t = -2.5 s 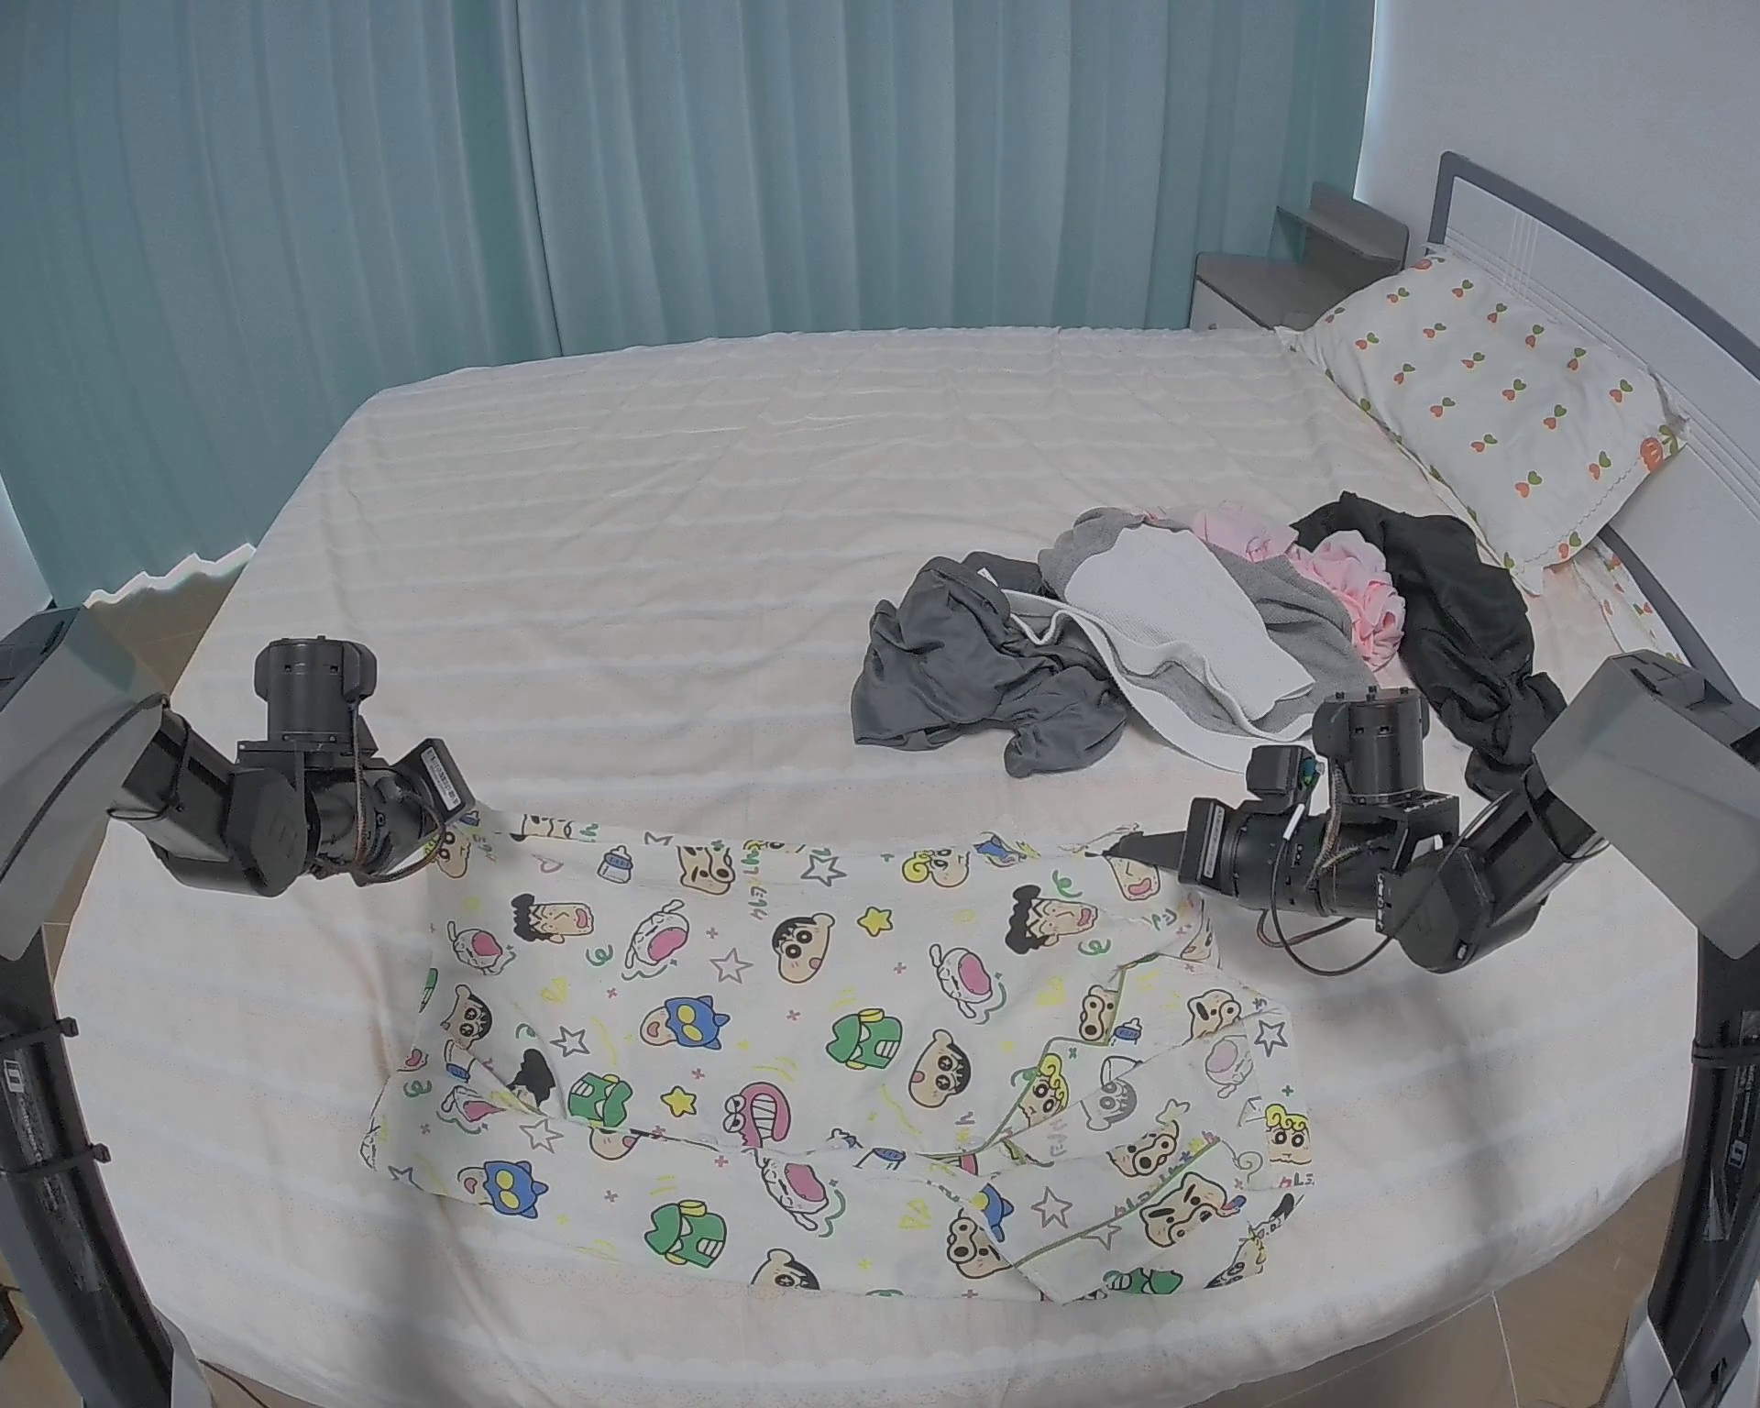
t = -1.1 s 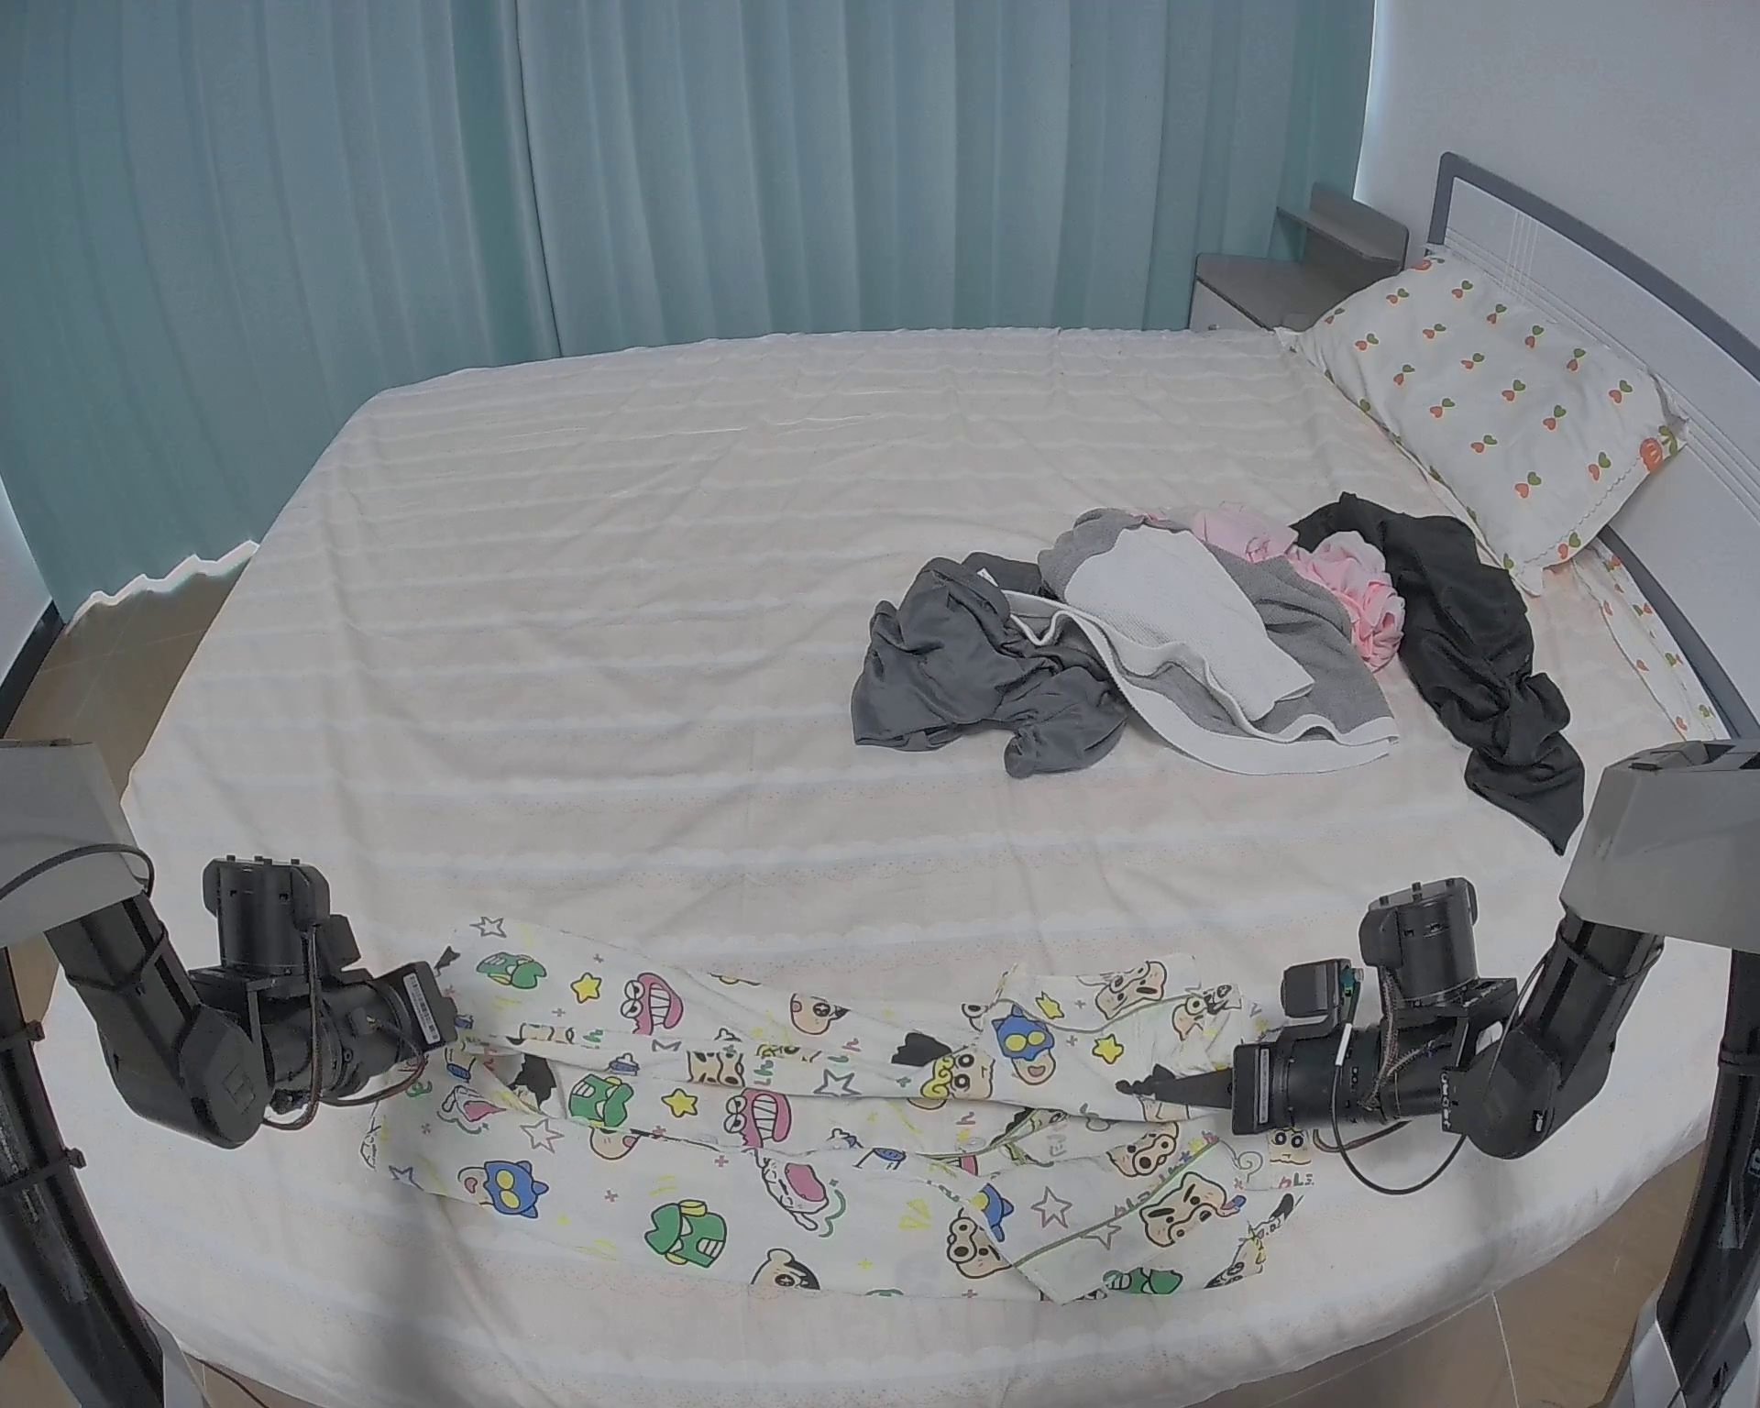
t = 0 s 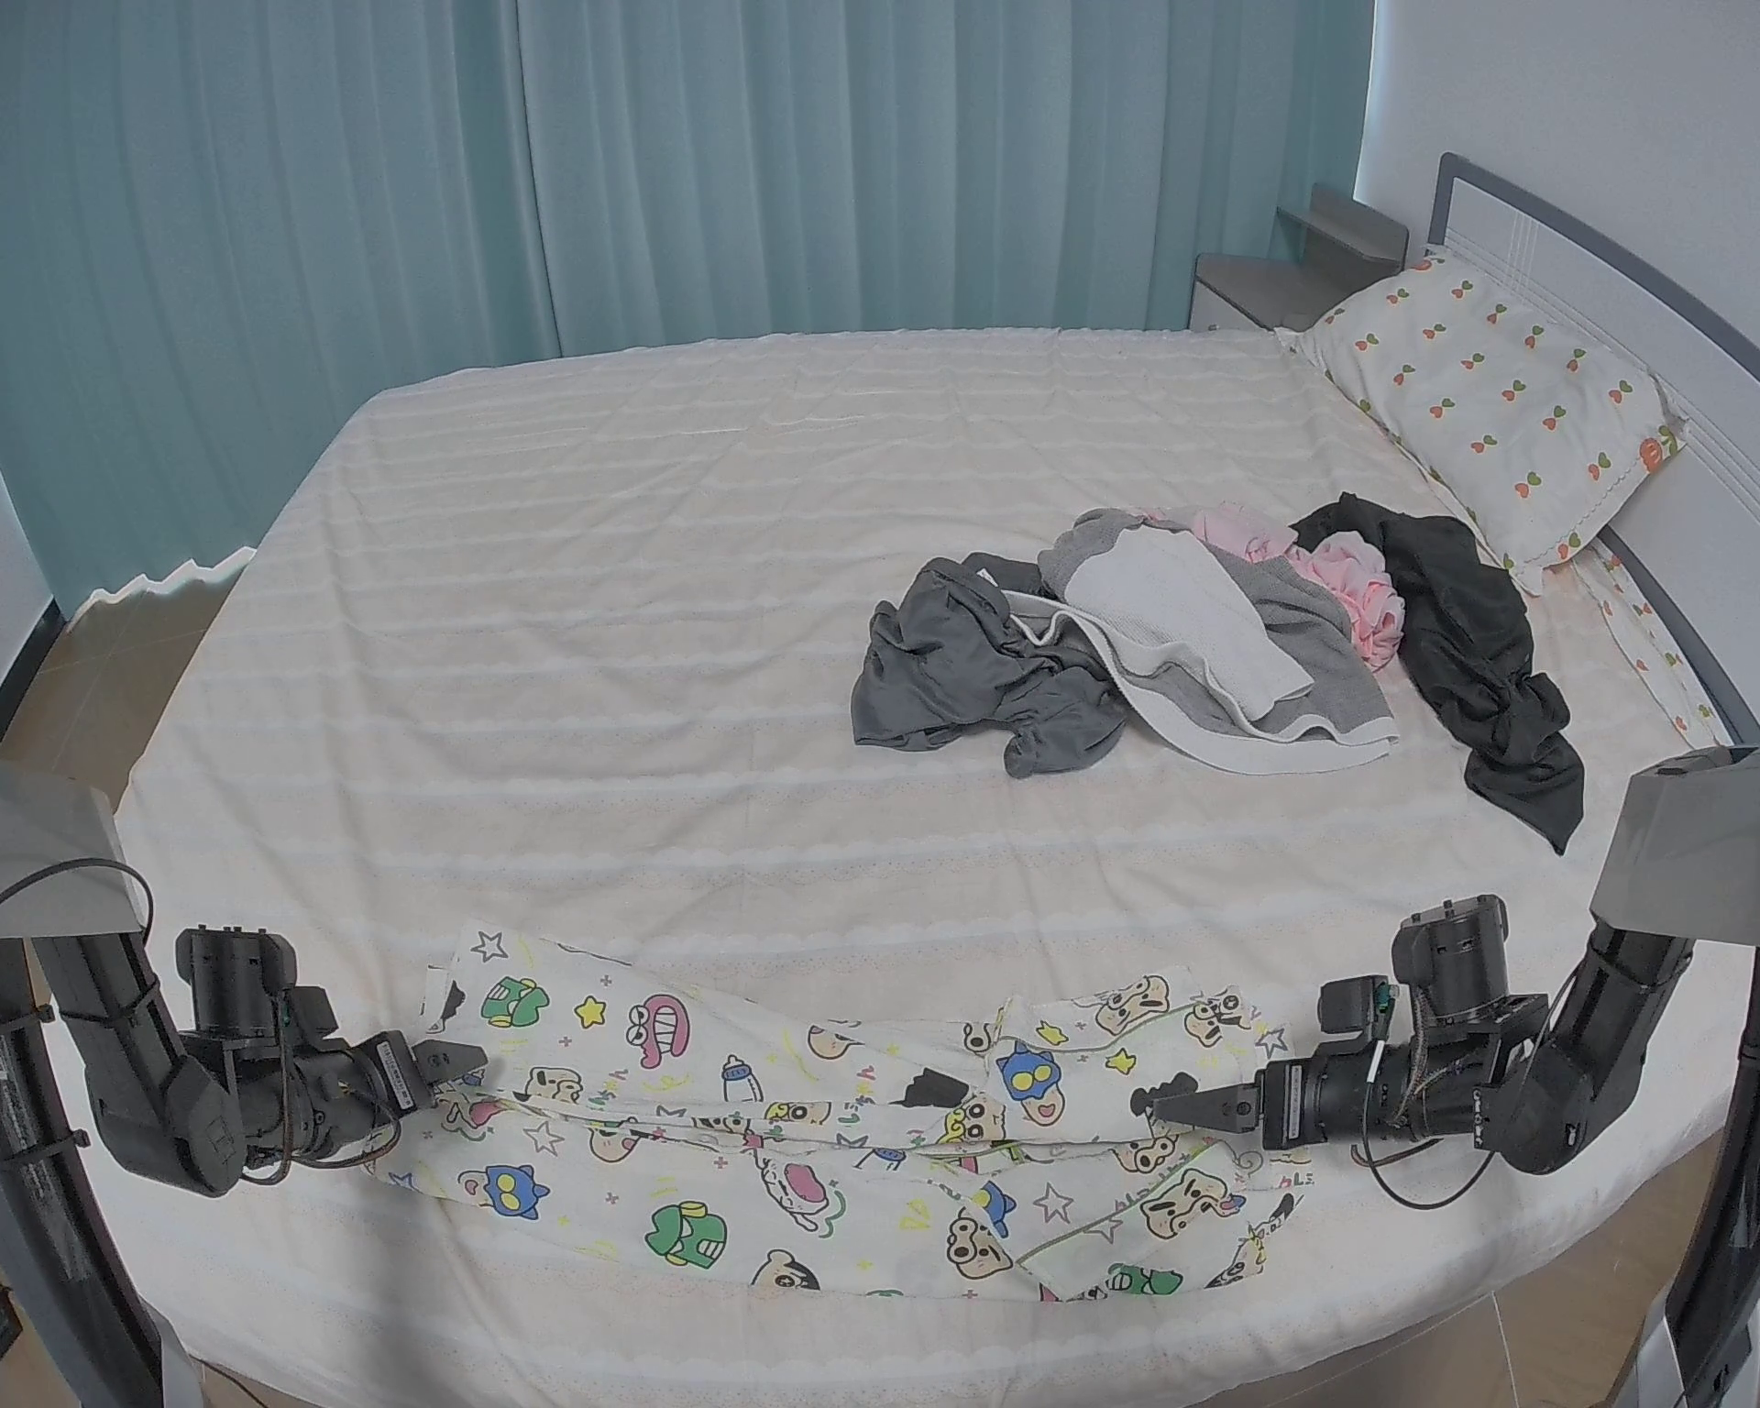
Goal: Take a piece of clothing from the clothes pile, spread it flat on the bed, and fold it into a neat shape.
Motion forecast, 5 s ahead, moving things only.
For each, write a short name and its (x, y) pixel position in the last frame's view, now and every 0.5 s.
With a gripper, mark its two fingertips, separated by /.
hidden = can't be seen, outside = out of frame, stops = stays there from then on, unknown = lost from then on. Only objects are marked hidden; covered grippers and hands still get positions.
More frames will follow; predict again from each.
robot's left gripper: (393, 1098)/(480, 1057) (394, 1079)/(417, 972) (357, 1062)/(337, 947) (353, 1081)/(335, 972) (354, 1082)/(336, 972) (357, 1084)/(346, 977) stops
robot's right gripper: (1159, 1107)/(1243, 1098) (1224, 1032)/(1307, 1032) (1160, 939)/(1254, 949) (1135, 1000)/(1186, 1001) (1185, 1052)/(1190, 1051) (1185, 1058)/(1235, 1054) (1144, 983)/(1251, 968) (1029, 1060)/(1141, 1052) (1040, 1150)/(1152, 1137) (1000, 1077)/(1117, 1063) (933, 1074)/(1050, 1063)

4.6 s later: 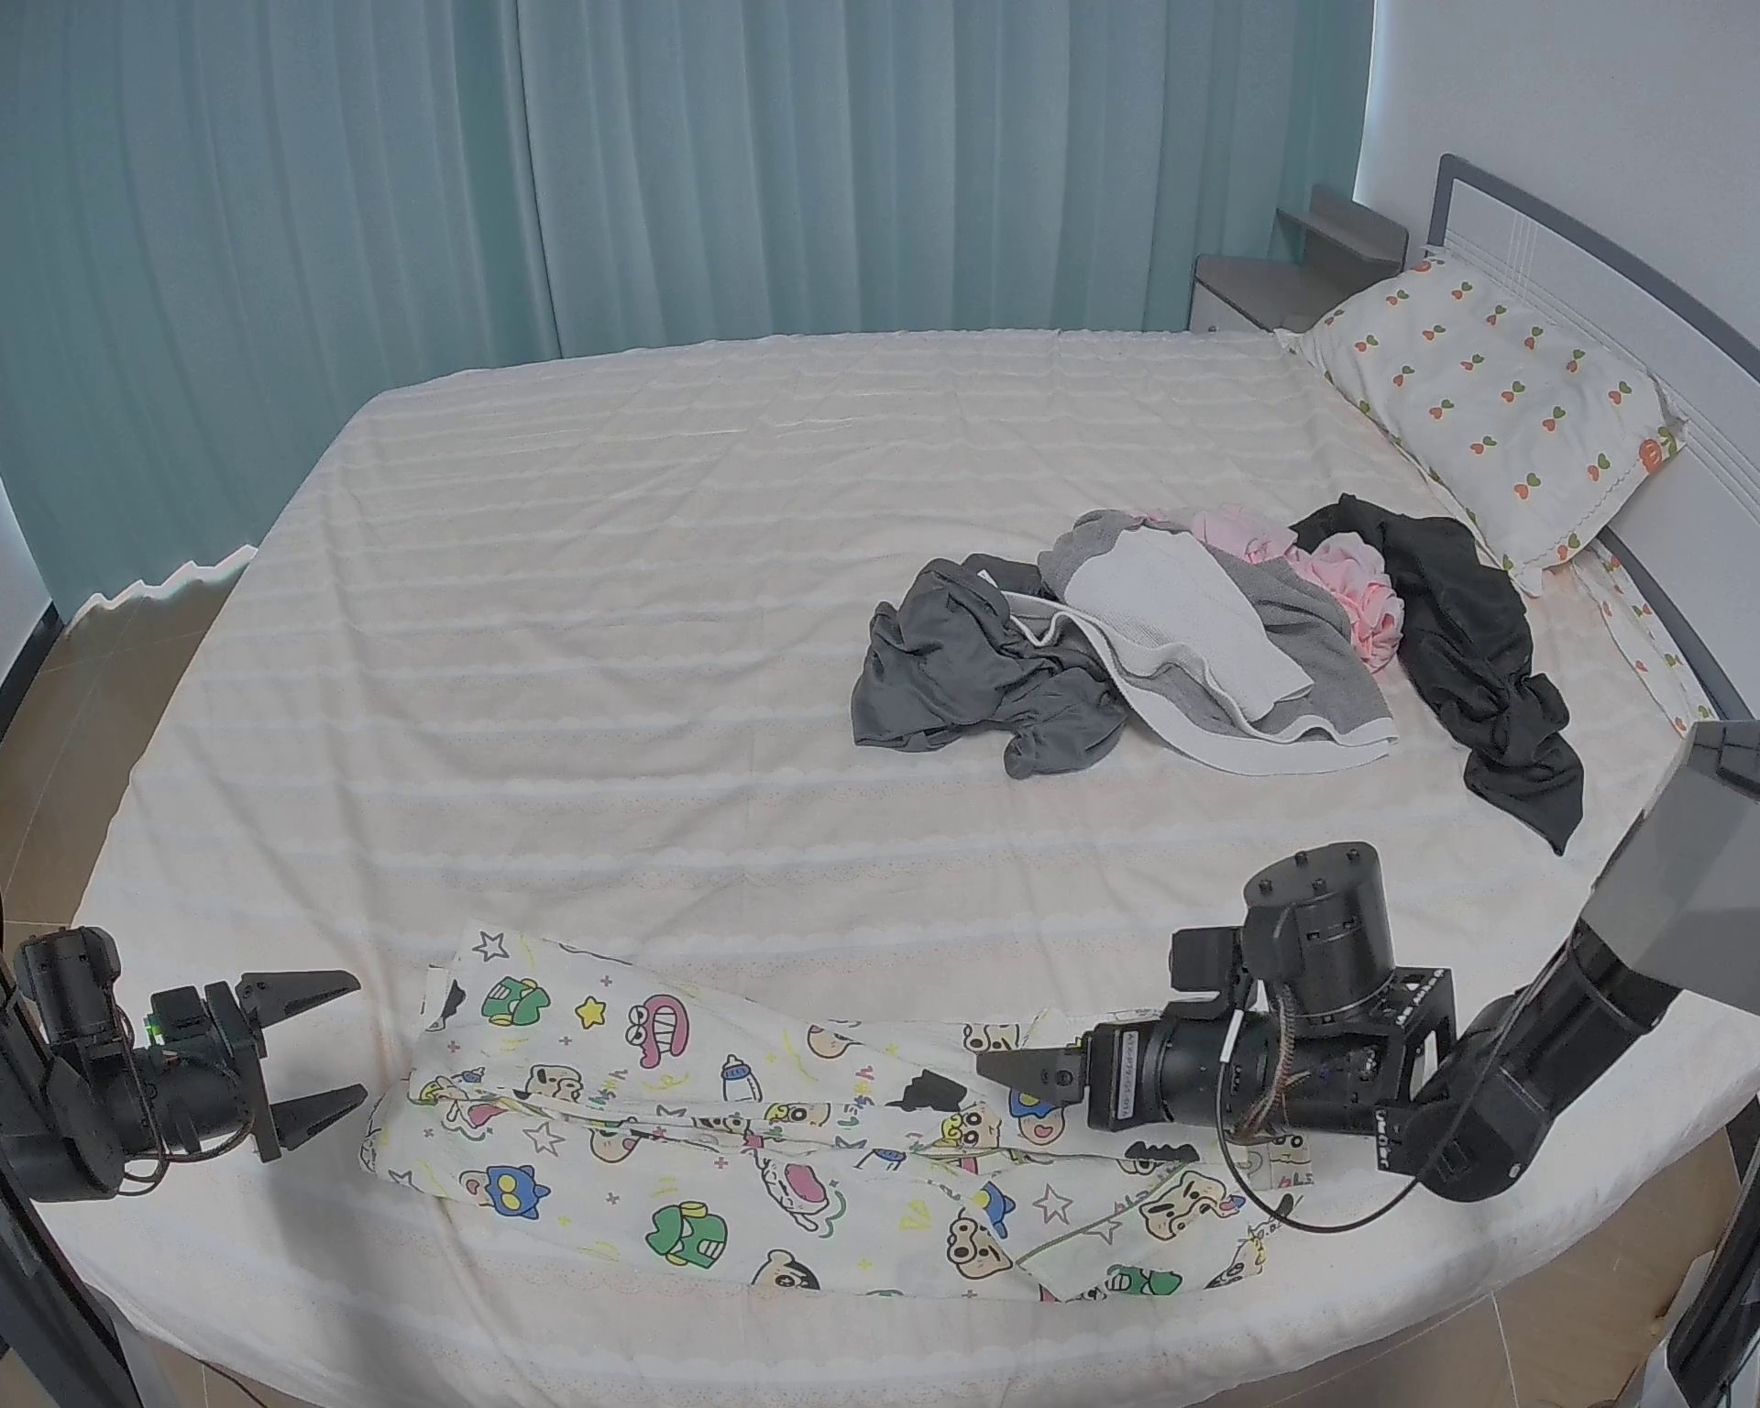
robot's left gripper: (362, 1087)/(352, 982) (362, 1088)/(352, 982) (362, 1088)/(352, 982) (362, 1088)/(353, 983) (362, 1088)/(356, 984) (375, 1034)/(427, 948) (398, 948)/(492, 911) (419, 997)/(521, 977) (421, 1031)/(523, 1018) (465, 1032)/(470, 1031) (457, 997)/(463, 996)
robot's right gripper: (985, 1060)/(1102, 1047) (919, 1085)/(1037, 1073) (889, 1117)/(1011, 1095) (994, 1057)/(1110, 1048) (1069, 1014)/(1174, 1027) (1215, 960)/(1307, 981) (1294, 1003)/(1378, 1002) (1294, 1048)/(1384, 1023) (1290, 1061)/(1379, 1032) stops

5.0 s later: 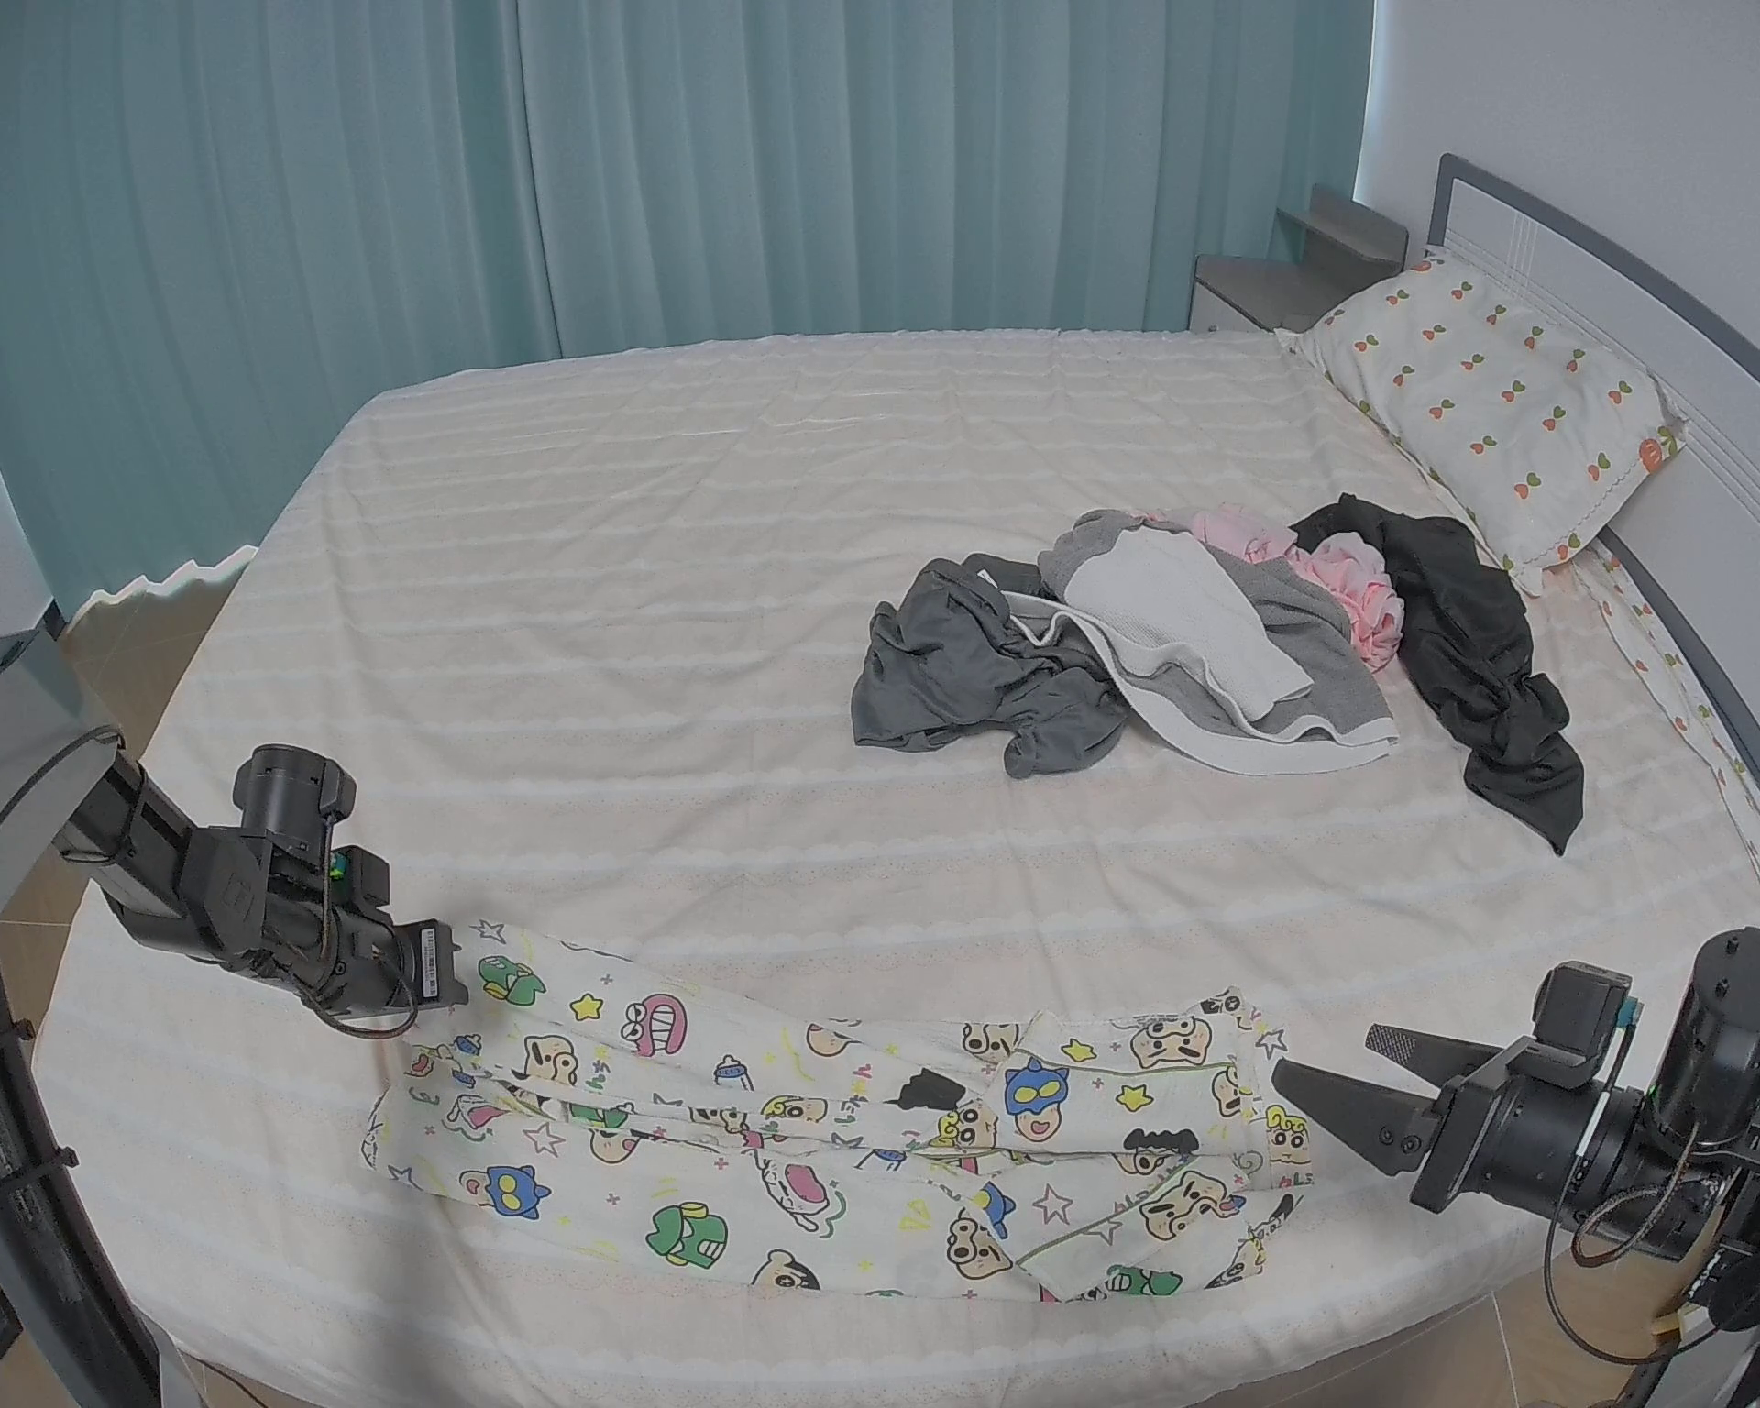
robot's left gripper: (457, 997)/(463, 996) (468, 927)/(473, 927) (464, 904)/(469, 903) (448, 936)/(452, 936) (455, 1020)/(458, 1019) (410, 1022)/(454, 1004) (380, 1038)/(450, 1008) (367, 1037)/(455, 1044) (406, 1029)/(498, 1051) (435, 1040)/(529, 1055) (489, 1085)/(495, 1086)

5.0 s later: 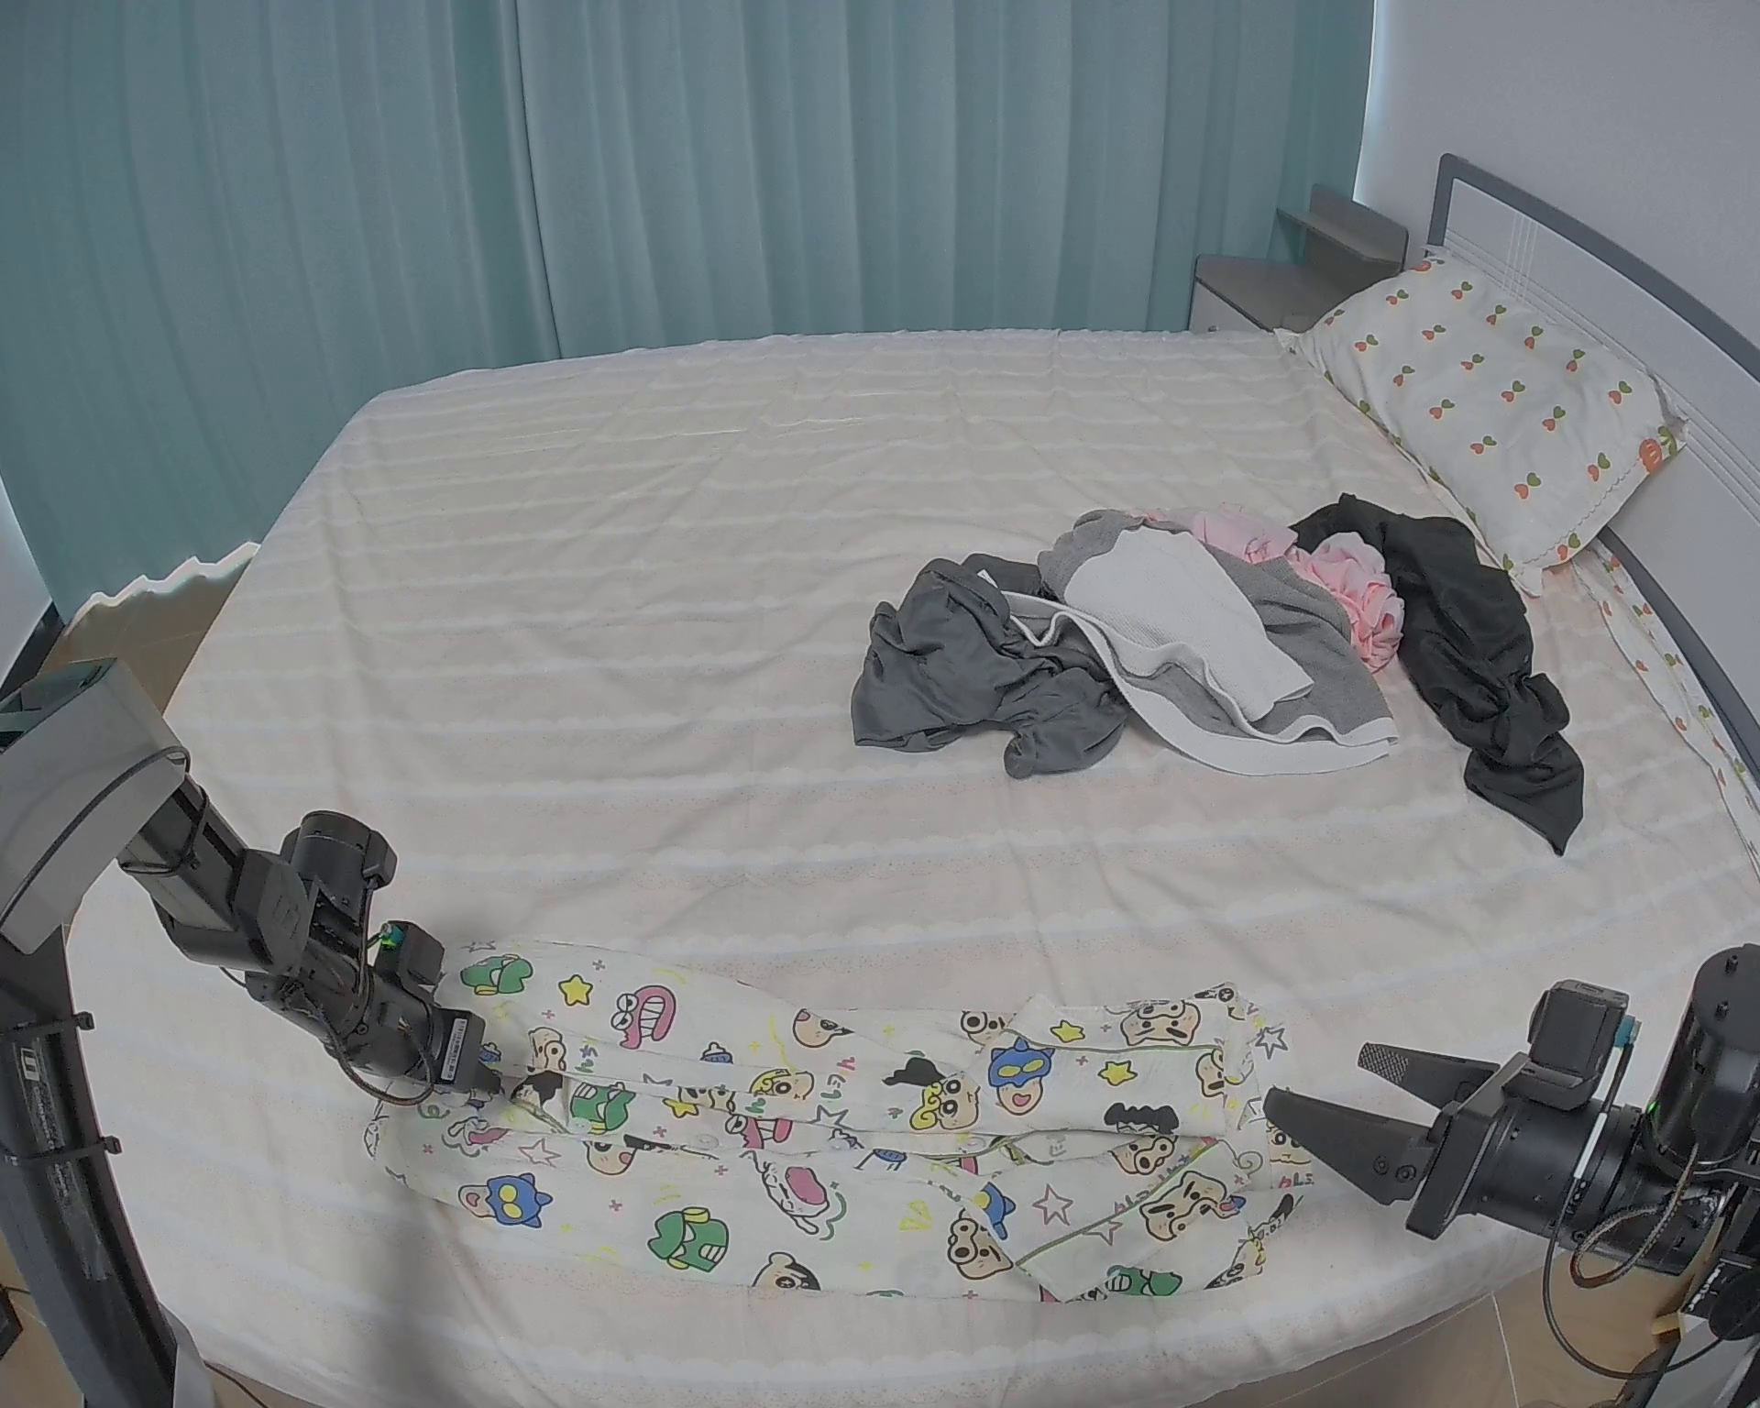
white cartoon-print shirt: (831, 1130) (822, 1125) (773, 1117) (663, 1103) (592, 1091) (604, 1091) (677, 1104) (744, 1115) (751, 1111) (751, 1111) (753, 1083)
robot's left gripper: (489, 1085)/(495, 1086) (438, 1050)/(444, 1050) (373, 1028)/(379, 1028) (264, 997)/(269, 996) (182, 948)/(186, 946) (304, 914)/(310, 912) (603, 937)/(613, 935) (801, 1045)/(813, 1042) (777, 1062)/(940, 1008) (624, 1037)/(781, 958) (504, 1133)/(619, 1034)

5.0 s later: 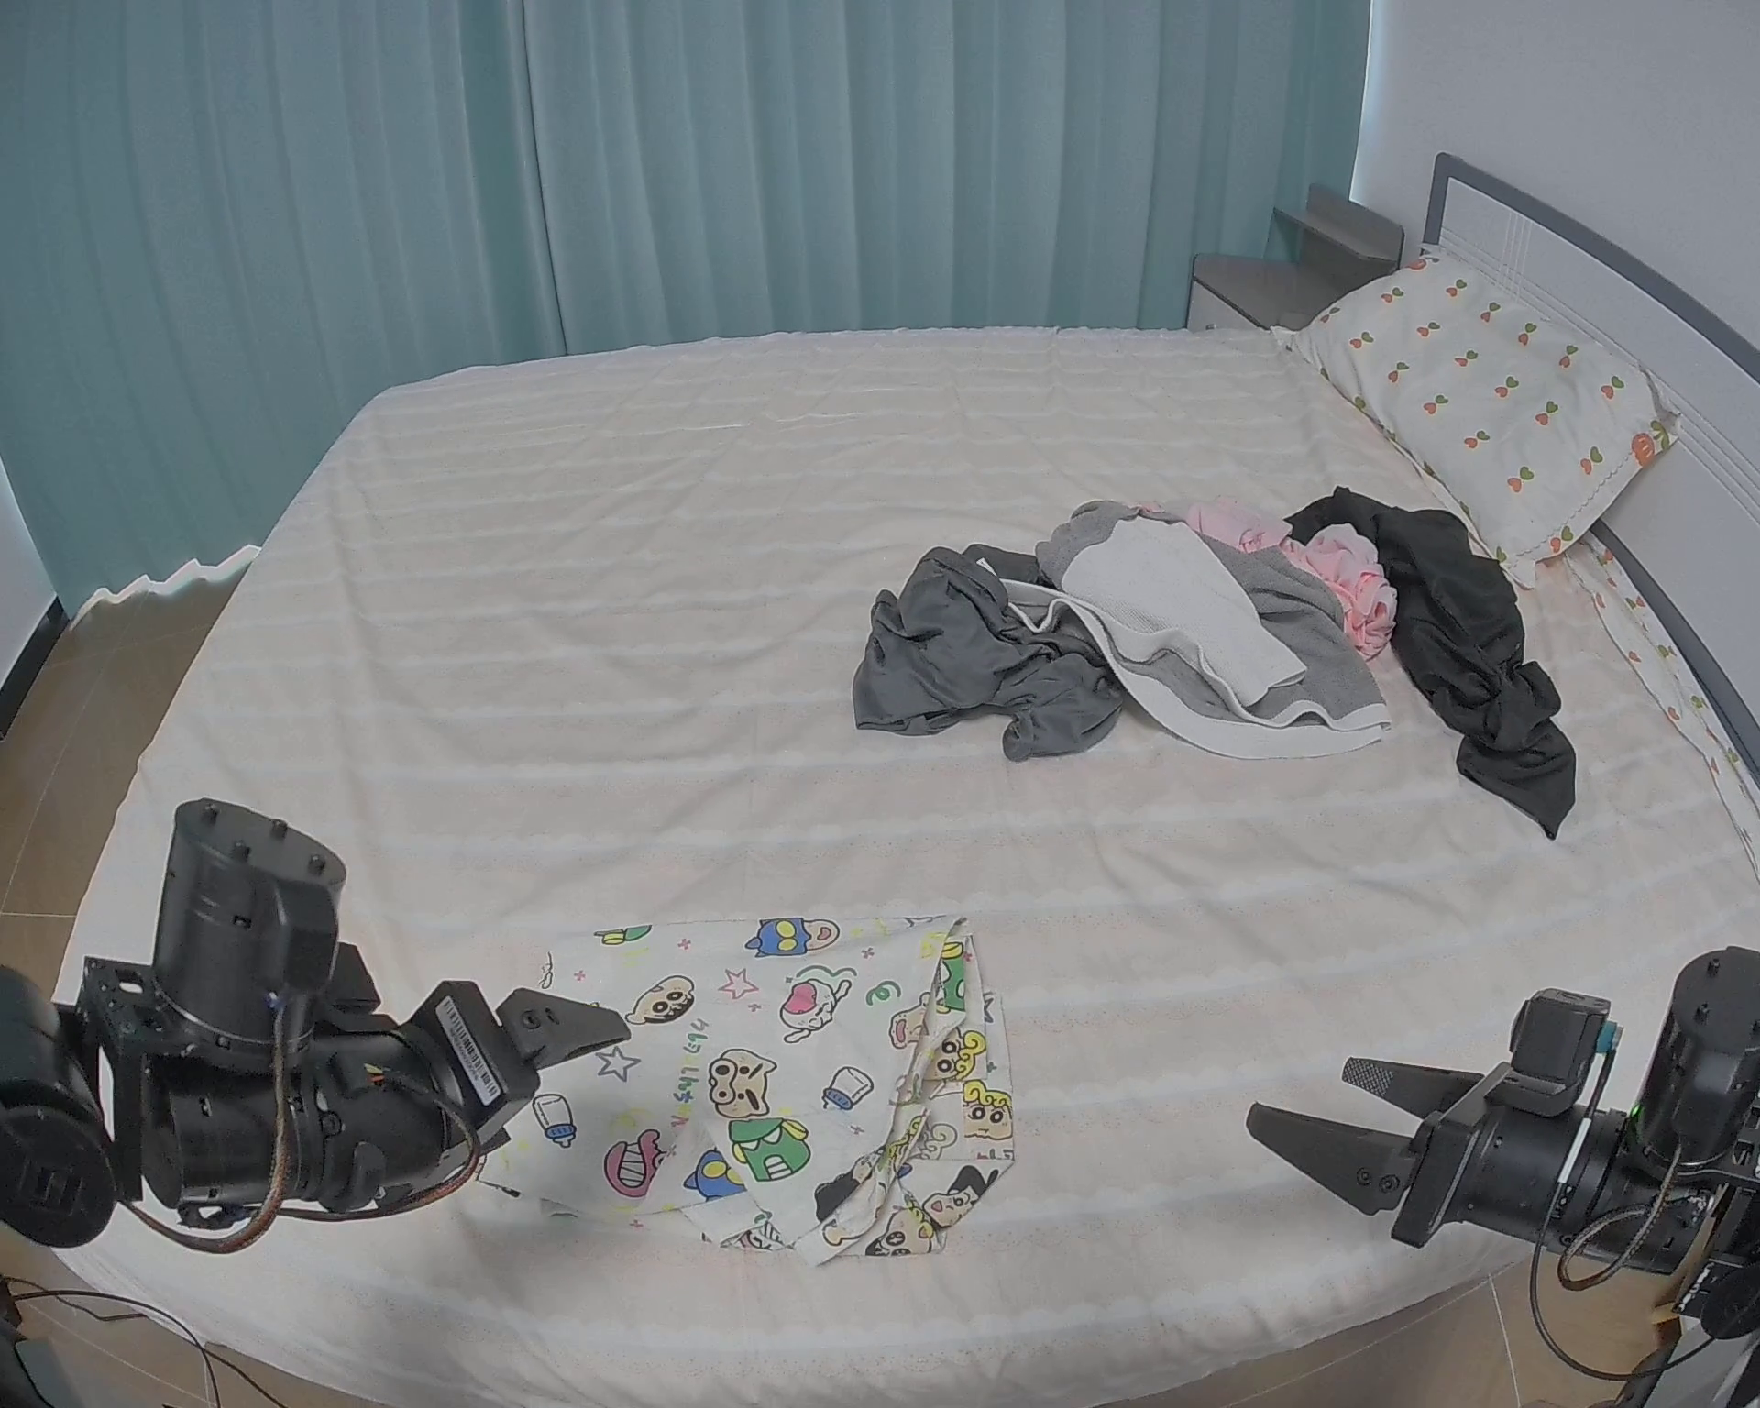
white cartoon-print shirt: (753, 1083) (753, 1061) (844, 1061) (883, 1078) (883, 1078) (883, 1078) (885, 1081) (894, 1089) stops
robot's left gripper: (504, 1133)/(619, 1034) (474, 1153)/(562, 1049) (456, 1151)/(533, 1043) (464, 1159)/(541, 1054) (471, 1158)/(548, 1053) (475, 1159)/(551, 1054) stops
robot's right gripper: (1258, 1113)/(1351, 1070) (1129, 1127)/(1240, 1084) (941, 1189)/(1066, 1163) (911, 1247)/(1038, 1224) (902, 1253)/(1028, 1236) (942, 1227)/(979, 1224) (1020, 1250)/(1026, 1249) (1102, 1243)/(1107, 1243) (1144, 1228)/(1149, 1227) (1150, 1218)/(1189, 1213) (1105, 1100)/(1220, 1100)

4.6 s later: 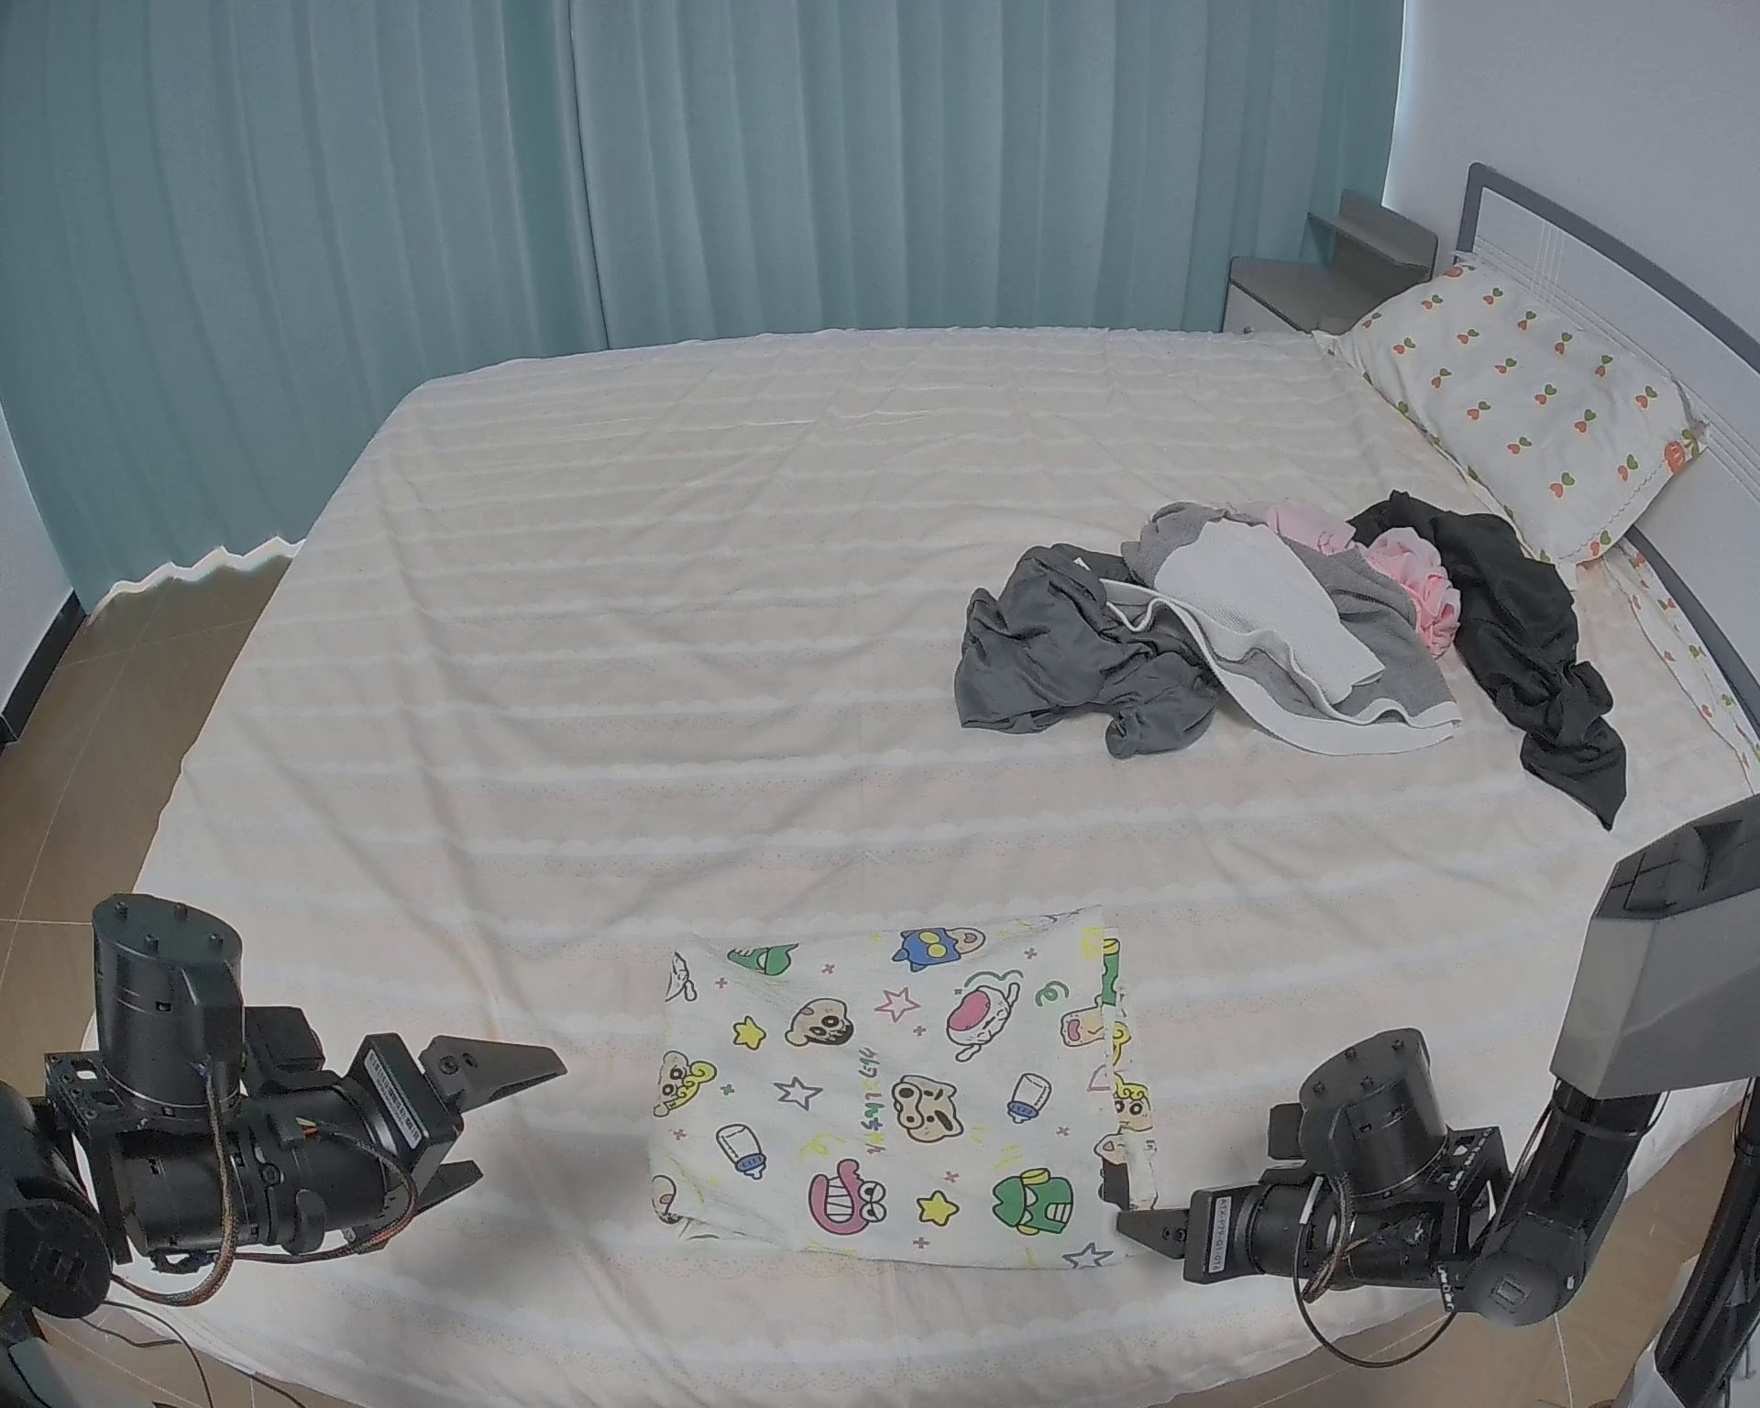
robot's left gripper: (477, 1169)/(556, 1067) (482, 1167)/(560, 1064) (484, 1171)/(562, 1070) (494, 1173)/(572, 1074) (491, 1173)/(569, 1073) (493, 1175)/(571, 1076) (544, 1098)/(655, 1042) (634, 1075)/(745, 1040) (690, 1084)/(795, 1042) (728, 1092)/(833, 1048) (772, 1076)/(780, 1072)
robot's right gripper: (1125, 1217)/(1213, 1206) (1090, 1050)/(1203, 1058) (1014, 934)/(1122, 959) (1023, 944)/(1083, 959) (1096, 905)/(1100, 906) (1072, 914)/(1114, 927) (1095, 1011)/(1195, 1033) (1039, 1087)/(1143, 1095) (1017, 1082)/(1121, 1092) (978, 1064)/(1079, 1086) (1022, 1073)/(1029, 1074)

